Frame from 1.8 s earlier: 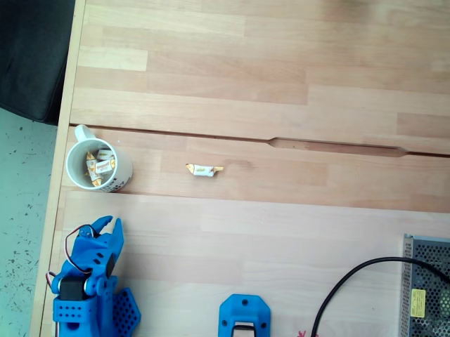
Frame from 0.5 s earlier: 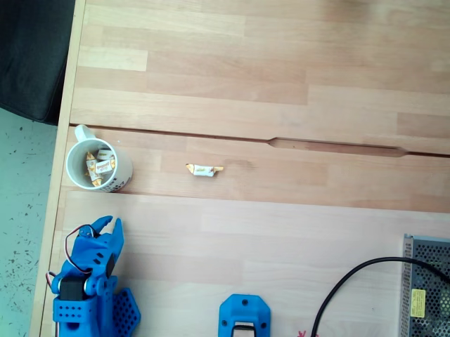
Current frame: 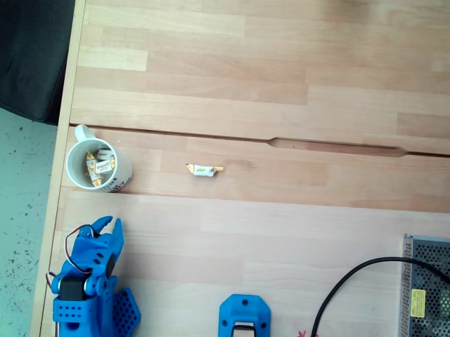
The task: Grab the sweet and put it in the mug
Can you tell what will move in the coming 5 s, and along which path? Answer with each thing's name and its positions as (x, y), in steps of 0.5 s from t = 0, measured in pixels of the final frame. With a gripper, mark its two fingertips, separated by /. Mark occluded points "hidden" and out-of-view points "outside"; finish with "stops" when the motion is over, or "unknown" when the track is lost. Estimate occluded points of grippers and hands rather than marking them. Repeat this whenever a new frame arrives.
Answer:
gripper: (118, 217)/(116, 216) (116, 213)/(113, 212) (98, 189)/(96, 187) (148, 185)/(147, 182) (185, 175)/(184, 172) (197, 169)/(196, 166) (209, 177)/(206, 166) (215, 169)/(210, 152) (216, 167)/(211, 150) (203, 187)/(197, 171) (206, 182)/(200, 166)

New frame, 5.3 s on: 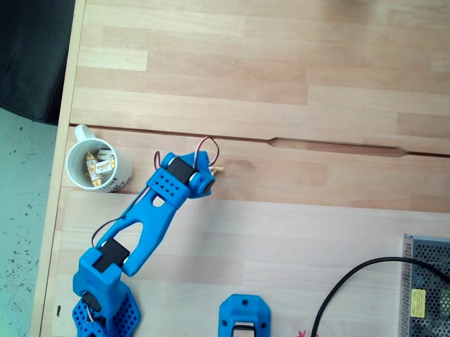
gripper: (209, 178)/(203, 162) (209, 179)/(203, 163) (218, 180)/(212, 164) (218, 179)/(213, 163) (219, 178)/(211, 163) (214, 172)/(203, 159) (213, 172)/(202, 159) (214, 171)/(201, 160) (219, 181)/(207, 169) (219, 184)/(207, 172) (218, 184)/(215, 180)

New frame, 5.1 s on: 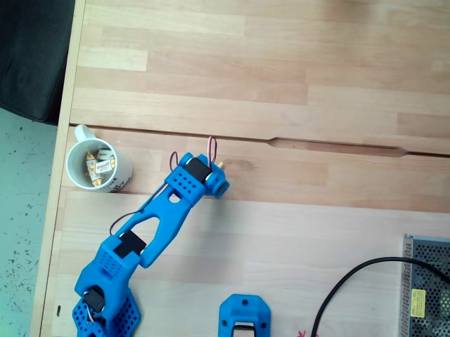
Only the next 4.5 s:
white and gold wrapped sweet: (207, 173) (217, 157) (158, 159) (89, 159) (85, 165) (89, 166) stops
gripper: (218, 184)/(215, 180) (222, 159)/(219, 155) (163, 158)/(160, 154) (93, 159)/(88, 156) (89, 170)/(85, 167) (90, 170)/(80, 163) (89, 173)/(87, 171) (103, 223)/(101, 221) (118, 234)/(116, 233) (124, 231)/(122, 229)

